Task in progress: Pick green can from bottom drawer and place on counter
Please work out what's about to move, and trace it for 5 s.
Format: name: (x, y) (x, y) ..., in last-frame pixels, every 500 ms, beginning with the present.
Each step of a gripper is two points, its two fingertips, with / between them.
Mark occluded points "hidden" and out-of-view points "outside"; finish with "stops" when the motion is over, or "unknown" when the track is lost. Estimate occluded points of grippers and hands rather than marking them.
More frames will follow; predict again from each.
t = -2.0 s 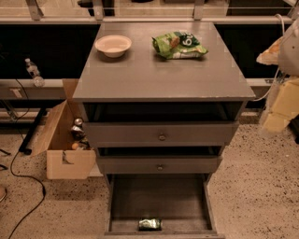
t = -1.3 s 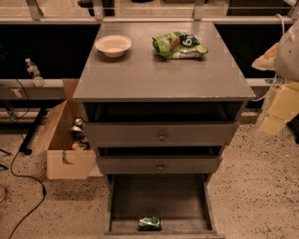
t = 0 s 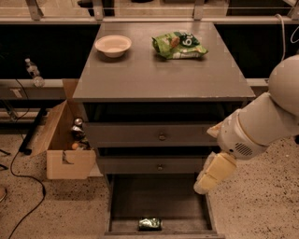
robot gripper: (197, 191)/(207, 131) (193, 200)/(202, 146) (183, 208)/(190, 159) (176, 212)/(181, 167) (174, 213)/(179, 170) (172, 214)/(177, 174) (170, 216)/(175, 177) (168, 217)/(175, 181) (168, 217)/(174, 182) (165, 219)/(171, 185) (163, 219)/(169, 186)

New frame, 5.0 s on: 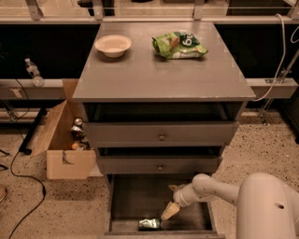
green can: (150, 225) (150, 225) (150, 225) (150, 224) (150, 222) (151, 220) (151, 210) (153, 209) (160, 206) (166, 204) (173, 199)
robot gripper: (163, 219)/(169, 186) (158, 221)/(163, 187) (154, 223)/(158, 190) (150, 226)/(154, 193) (149, 226)/(151, 197) (148, 226)/(148, 202) (146, 219)/(148, 202) (149, 218)/(151, 200) (156, 217)/(158, 198) (163, 215)/(165, 195) (170, 211)/(171, 190)

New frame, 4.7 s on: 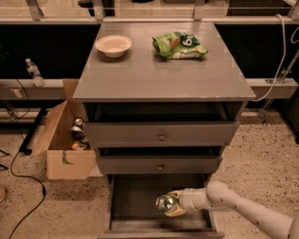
green can: (169, 203) (175, 197) (182, 191) (191, 184) (197, 176) (203, 163) (214, 138) (221, 114) (218, 102) (214, 95) (210, 80)
robot gripper: (165, 214)/(167, 194) (172, 209)/(173, 188) (179, 204)/(179, 182) (187, 197)/(187, 174) (193, 190)/(193, 166) (200, 178)/(199, 152) (211, 153)/(210, 126) (218, 130)/(216, 102) (215, 117)/(212, 90) (211, 110)/(209, 83) (206, 95)/(204, 68)

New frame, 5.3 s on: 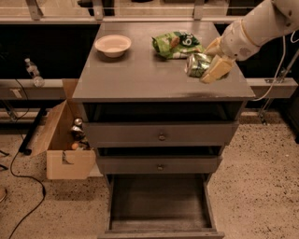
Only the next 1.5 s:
green can: (207, 67) (200, 63) (193, 64) (189, 66)
robot gripper: (201, 81)/(201, 56) (194, 76)/(196, 53) (187, 75)/(190, 53) (182, 76)/(185, 53)

